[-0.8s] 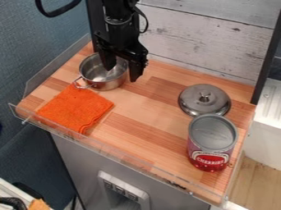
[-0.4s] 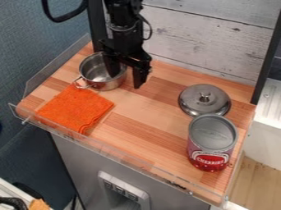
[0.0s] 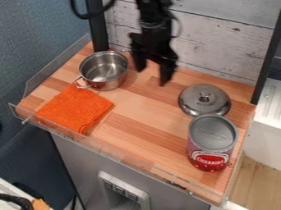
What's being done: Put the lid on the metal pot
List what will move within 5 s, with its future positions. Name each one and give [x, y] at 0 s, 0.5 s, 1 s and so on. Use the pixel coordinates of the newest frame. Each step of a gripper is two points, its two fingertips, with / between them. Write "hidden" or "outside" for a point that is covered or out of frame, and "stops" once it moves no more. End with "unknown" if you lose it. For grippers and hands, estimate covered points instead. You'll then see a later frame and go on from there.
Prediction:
round metal lid with knob: [204, 100] [204, 100] [204, 100] [207, 101] [208, 96] [150, 73] [106, 75] [107, 71] [109, 67] [109, 64] [103, 66]
black robot gripper: [141, 71]/[163, 85] [168, 80]/[191, 94] [194, 89]/[219, 103] [202, 97]/[212, 101] [202, 90]/[212, 94] [144, 69]/[154, 72] [99, 72]/[109, 73] [101, 68]/[110, 69] [102, 63]/[112, 64] [103, 60]/[112, 61] [98, 64]/[108, 66]

